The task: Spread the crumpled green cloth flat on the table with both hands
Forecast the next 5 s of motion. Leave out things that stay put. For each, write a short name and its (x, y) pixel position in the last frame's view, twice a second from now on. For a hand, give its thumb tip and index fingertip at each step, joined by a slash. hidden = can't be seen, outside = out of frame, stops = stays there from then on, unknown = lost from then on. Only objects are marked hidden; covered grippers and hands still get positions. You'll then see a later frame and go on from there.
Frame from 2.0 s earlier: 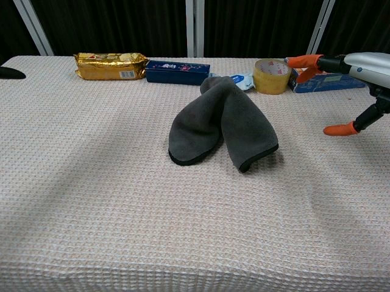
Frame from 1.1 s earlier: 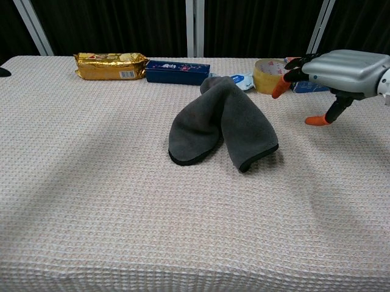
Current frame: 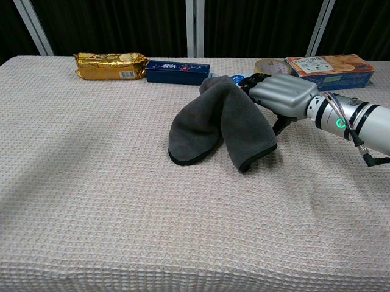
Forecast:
green and grey cloth: (220, 122) (218, 119) (215, 88) (187, 65) (169, 65) (163, 72) (162, 73) (164, 73) (165, 71) (170, 64) (182, 47)
left robot hand: outside outside (26, 80)/(43, 42) (48, 55)/(64, 25) (96, 43)/(111, 19) (143, 39)/(160, 22) (184, 56)/(206, 51) (189, 66)/(206, 62) (176, 62)/(183, 60) (142, 47)/(146, 42) (120, 11)/(122, 5)
right robot hand: (259, 132)/(243, 109) (249, 118)/(238, 106) (227, 20)/(216, 18) outside outside outside outside outside outside outside outside

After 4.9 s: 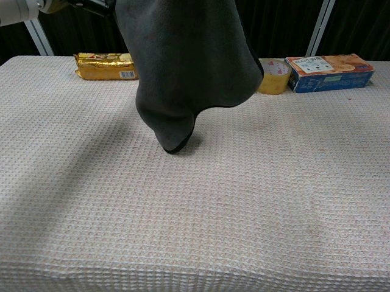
green and grey cloth: (185, 52) (167, 29) (149, 58) (147, 98) (143, 121) (136, 143) (134, 149) stops
left robot hand: (120, 11)/(122, 5) outside (63, 26)/(65, 15) (56, 80)/(65, 66) (60, 108)/(70, 96) (54, 132)/(76, 87) (23, 111)/(42, 57) (5, 100)/(18, 50) (3, 105)/(13, 55) (1, 106)/(11, 55) outside
right robot hand: outside outside (205, 2)/(193, 2) (208, 65)/(198, 69) (203, 107)/(192, 112) (207, 120)/(123, 85) (234, 105)/(174, 78) (237, 106)/(209, 95) (230, 122)/(215, 119) (238, 120)/(226, 119) (207, 168)/(173, 160)

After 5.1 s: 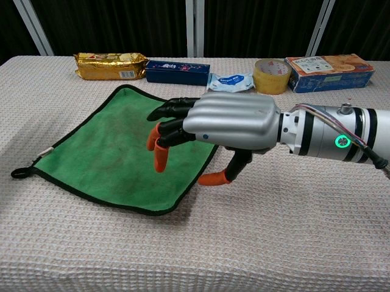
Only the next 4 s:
green and grey cloth: (135, 150) (134, 153) (139, 158) (141, 160) (141, 160) (141, 160) (141, 159) (143, 157) (144, 156)
right robot hand: (199, 180)/(160, 170) (191, 223)/(153, 216) (214, 235)/(175, 226) (226, 200)/(181, 185) (249, 141)/(216, 130) (238, 129)/(217, 122) (232, 125)/(224, 120) (237, 120)/(211, 102) (285, 90)/(249, 40)

